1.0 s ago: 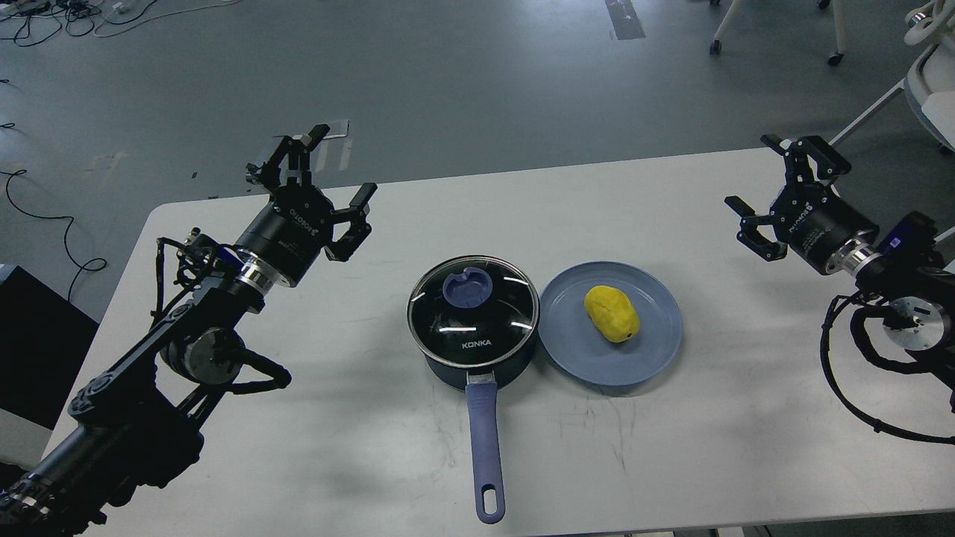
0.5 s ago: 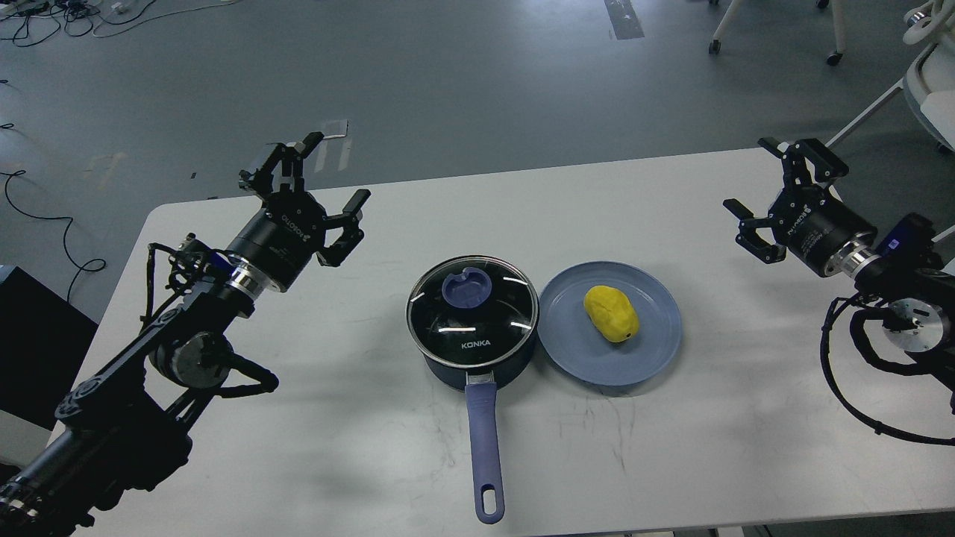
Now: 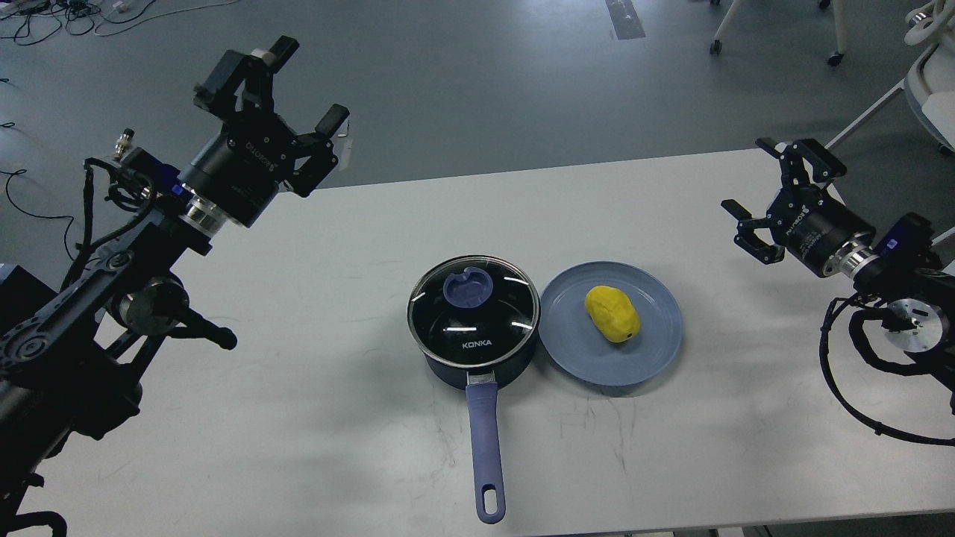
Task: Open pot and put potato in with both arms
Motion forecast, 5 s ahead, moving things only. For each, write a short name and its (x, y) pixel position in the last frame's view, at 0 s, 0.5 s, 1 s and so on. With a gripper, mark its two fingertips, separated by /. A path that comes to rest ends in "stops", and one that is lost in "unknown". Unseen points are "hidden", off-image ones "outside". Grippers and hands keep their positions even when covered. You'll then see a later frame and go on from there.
glass lid with blue knob: (473, 310) (473, 310) (473, 310) (473, 310) (474, 309) (479, 303) (427, 297) (296, 310) (275, 345) (281, 355) (282, 357)
robot's left gripper: (288, 33)/(338, 96) (515, 174)/(480, 160) (501, 290)/(465, 245) (498, 305)/(463, 262) (499, 312)/(466, 270) (499, 304)/(481, 282) (442, 252)/(423, 229) (306, 309)/(285, 289) (287, 338)/(263, 320) (296, 350)/(258, 323) (302, 220)/(263, 220)

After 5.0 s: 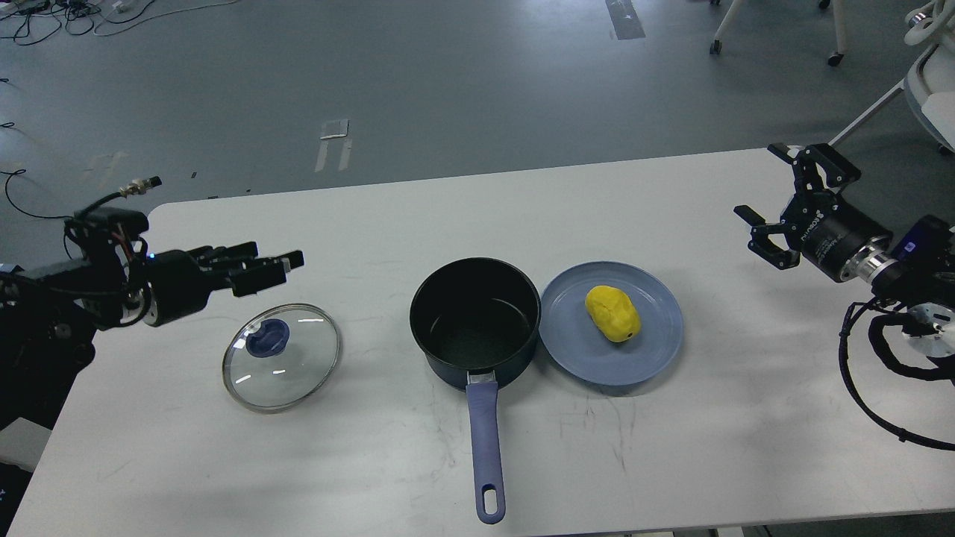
yellow potato: (612, 313) (612, 313) (612, 313) (612, 313) (612, 313) (603, 296) (572, 276) (516, 283) (483, 290) (504, 323) (489, 318)
robot's left gripper: (302, 230)/(262, 228) outside/(254, 56) outside/(265, 44) outside/(268, 45) outside/(277, 47) outside/(280, 46) outside/(280, 42) outside/(281, 42) outside/(281, 43) outside/(281, 44) outside/(280, 62)
robot's right gripper: (777, 142)/(743, 200) (705, 129)/(719, 177) (616, 264)/(661, 254) (620, 315)/(663, 290) (600, 329)/(641, 303) (606, 326)/(615, 320) (550, 265)/(559, 259) (490, 291)/(502, 282) (476, 308)/(504, 289) (477, 311)/(518, 284) (509, 155)/(551, 172)

